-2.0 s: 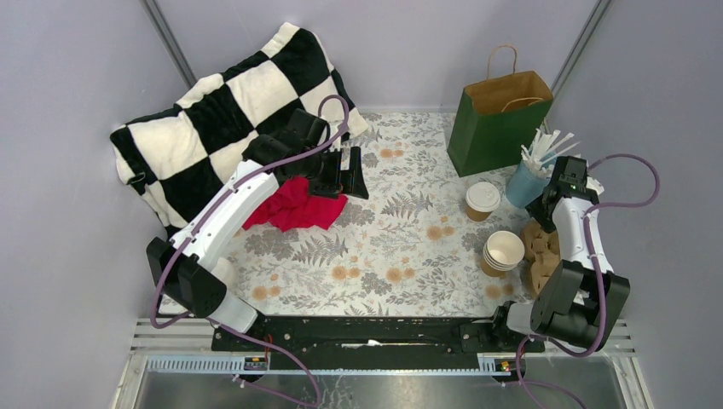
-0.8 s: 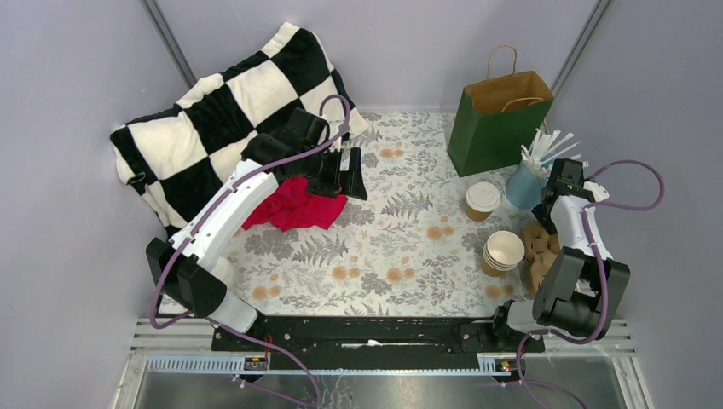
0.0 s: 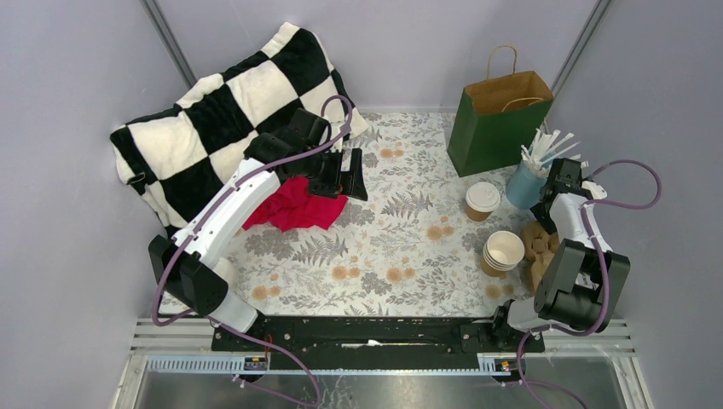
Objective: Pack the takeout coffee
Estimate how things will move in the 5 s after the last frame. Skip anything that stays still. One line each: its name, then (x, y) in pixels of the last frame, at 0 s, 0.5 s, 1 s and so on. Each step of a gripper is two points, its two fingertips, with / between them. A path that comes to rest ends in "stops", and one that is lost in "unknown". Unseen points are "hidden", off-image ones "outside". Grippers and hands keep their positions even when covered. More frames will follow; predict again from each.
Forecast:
robot's left gripper: (339, 197)/(367, 198) (339, 197)/(367, 198) (339, 197)/(367, 198) (340, 198)/(368, 199) (340, 198)/(369, 199) (334, 190)/(363, 195) (321, 180)/(352, 186) (317, 179)/(348, 183) stops
robot's right gripper: (543, 220)/(550, 230) (542, 220)/(550, 231) (544, 224)/(548, 230) (544, 221)/(548, 226) (536, 219)/(543, 226) (525, 209)/(542, 224) (533, 201)/(549, 220) (519, 220)/(536, 237) (529, 224)/(531, 227) (534, 219)/(546, 232) (529, 229)/(539, 236)

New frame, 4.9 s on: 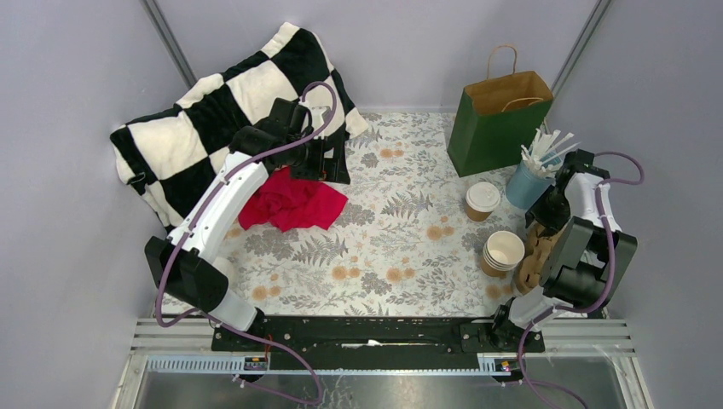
brown cardboard cup carrier: (539, 258) (539, 259) (537, 262) (538, 261) (538, 257) (535, 254) (529, 254) (526, 254) (524, 251) (524, 252) (531, 255)
stack of paper cups: (502, 253) (502, 253) (502, 253) (502, 253) (500, 252) (499, 252) (498, 252) (497, 252) (496, 252) (496, 252) (488, 248)
robot's left gripper: (319, 179)/(349, 180) (319, 179)/(349, 181) (319, 181)/(349, 183) (322, 183)/(351, 185) (330, 187)/(359, 193) stops
robot's right gripper: (529, 228)/(539, 236) (531, 233)/(538, 238) (533, 234)/(538, 238) (538, 233)/(542, 235) (546, 227)/(547, 228) (546, 225)/(546, 225) (545, 227)/(545, 227) (540, 226)/(544, 227) (536, 221)/(555, 232) (518, 211)/(540, 225) (535, 229)/(536, 230)

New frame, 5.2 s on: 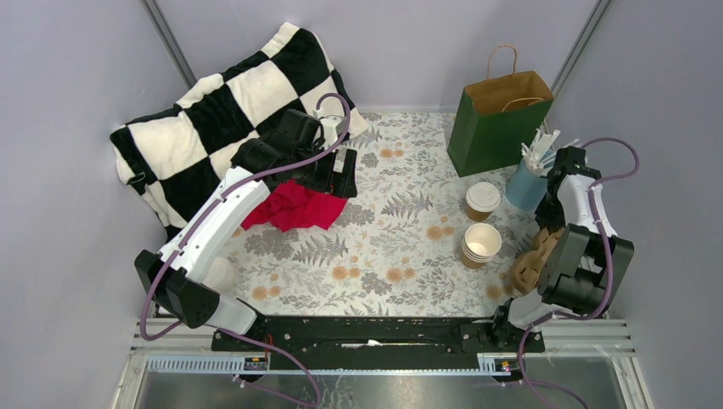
brown cardboard cup carrier: (538, 259) (534, 254) (534, 256) (534, 256) (536, 258) (540, 262) (532, 255) (525, 248) stops
robot's right gripper: (545, 230)/(549, 232) (534, 219)/(549, 226) (524, 242)/(531, 246) (526, 240)/(528, 241) (528, 244)/(528, 244) (537, 245)/(537, 245) (541, 241)/(541, 241) (528, 222)/(534, 224) (498, 236)/(513, 242) (500, 245)/(508, 249) (509, 245)/(518, 249)

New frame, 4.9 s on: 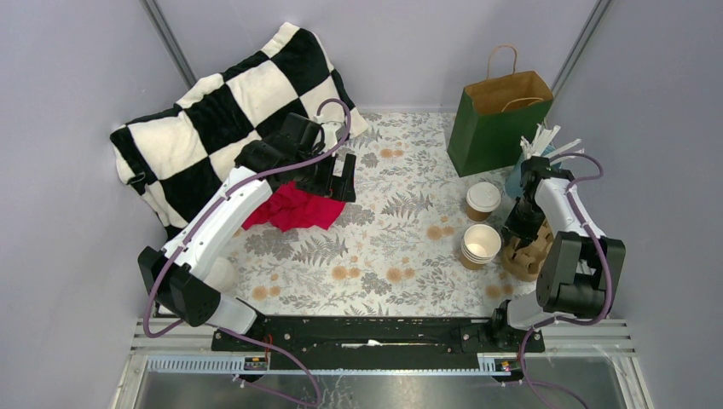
robot's right gripper: (508, 245)/(517, 249) (511, 244)/(518, 248) (512, 247)/(515, 248) (517, 245)/(519, 246) (529, 247)/(530, 247) (530, 238)/(530, 238) (522, 236)/(522, 236) (530, 217)/(544, 227) (517, 226)/(534, 241) (499, 238)/(519, 251) (505, 243)/(516, 249)

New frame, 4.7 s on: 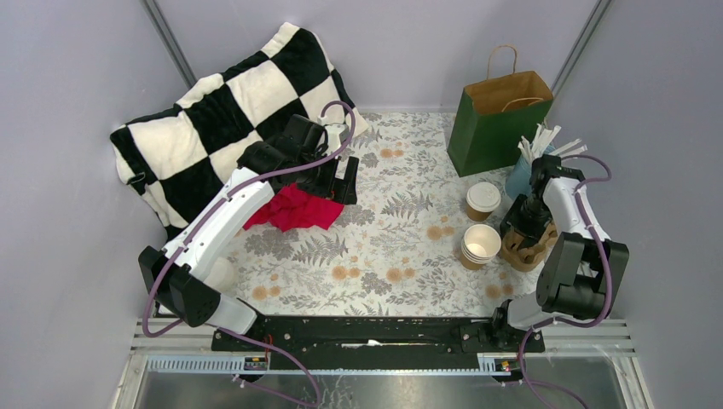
robot's right gripper: (503, 239)/(517, 248) (513, 248)/(518, 251) (514, 232)/(524, 238) (513, 232)/(522, 238) (514, 238)/(519, 240) (526, 246)/(531, 248) (522, 238)/(527, 239) (529, 235)/(541, 243) (539, 219)/(552, 243) (540, 221)/(545, 240) (536, 230)/(540, 247)

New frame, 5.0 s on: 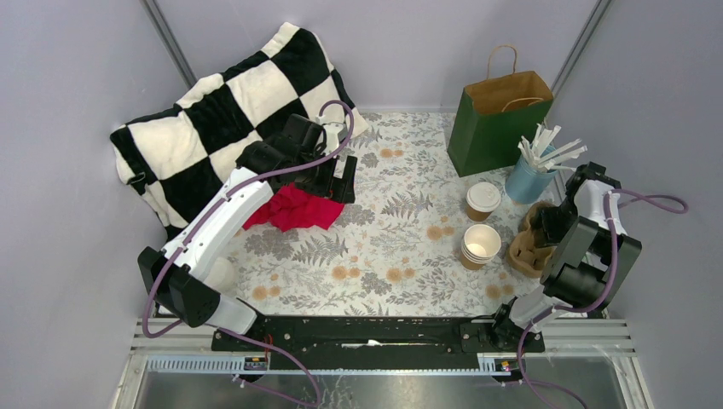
robot's right gripper: (536, 230)/(540, 247) (537, 231)/(541, 248) (539, 234)/(543, 247) (545, 229)/(552, 242) (537, 230)/(547, 242) (538, 234)/(551, 244) (530, 227)/(556, 243) (519, 218)/(529, 224) (512, 213)/(522, 220) (515, 214)/(521, 218) (519, 215)/(519, 215)

